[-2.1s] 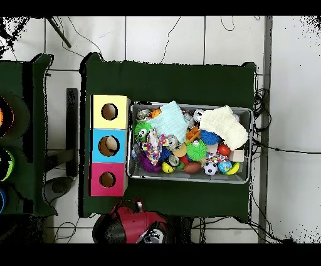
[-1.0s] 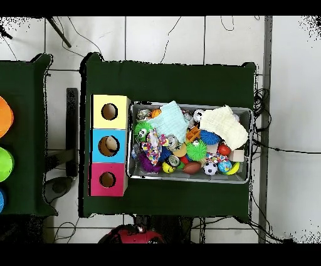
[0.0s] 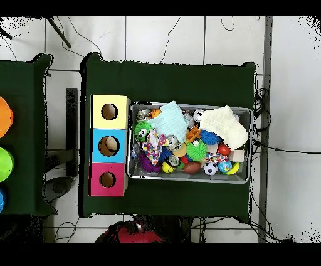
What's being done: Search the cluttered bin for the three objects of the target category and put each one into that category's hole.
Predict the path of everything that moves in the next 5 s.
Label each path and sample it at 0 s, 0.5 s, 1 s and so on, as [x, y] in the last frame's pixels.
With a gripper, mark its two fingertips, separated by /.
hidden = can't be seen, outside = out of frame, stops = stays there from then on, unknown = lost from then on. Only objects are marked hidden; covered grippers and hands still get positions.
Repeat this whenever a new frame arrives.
gripper: [137, 221]/[137, 221] [134, 221]/[134, 221] [129, 220]/[129, 220] [121, 211]/[121, 211] [119, 204]/[119, 204] [118, 204]/[118, 204] [120, 205]/[120, 205] [123, 211]/[123, 211] [125, 209]/[125, 209] [124, 208]/[124, 208] [124, 197]/[124, 197]

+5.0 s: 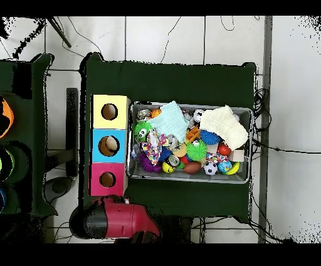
gripper: [124, 199]/[124, 199] [122, 198]/[122, 198] [120, 198]/[120, 198] [112, 203]/[112, 203] [110, 208]/[110, 208] [114, 205]/[114, 205] [136, 197]/[136, 197] [154, 197]/[154, 197] [156, 202]/[156, 202] [153, 207]/[153, 207] [150, 208]/[150, 208]

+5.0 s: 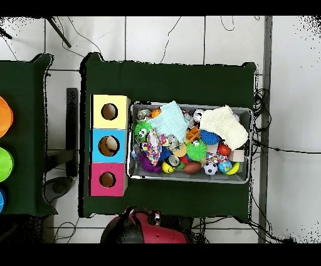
gripper: [150, 208]/[150, 208] [147, 208]/[147, 208] [146, 211]/[146, 211] [152, 211]/[152, 211] [160, 214]/[160, 214] [168, 214]/[168, 214] [172, 223]/[172, 223] [171, 235]/[171, 235] [163, 242]/[163, 242] [152, 244]/[152, 244] [144, 239]/[144, 239]

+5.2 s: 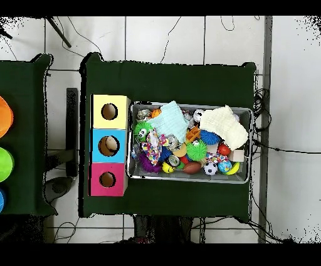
gripper: [142, 238]/[142, 238] [138, 236]/[138, 236] [137, 234]/[137, 234] [146, 234]/[146, 234] [157, 239]/[157, 239] [153, 242]/[153, 242] [145, 241]/[145, 241] [142, 239]/[142, 239] [145, 237]/[145, 237] [146, 245]/[146, 245] [144, 232]/[144, 232]

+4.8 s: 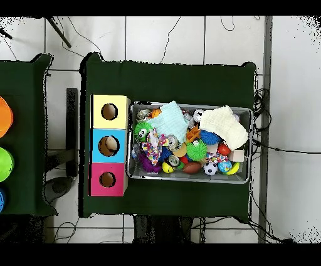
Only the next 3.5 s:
gripper: [145, 239]/[145, 239] [143, 228]/[143, 228] [119, 219]/[119, 219] [116, 224]/[116, 224] [121, 221]/[121, 221] [125, 218]/[125, 218] [132, 213]/[132, 213] [138, 219]/[138, 219]

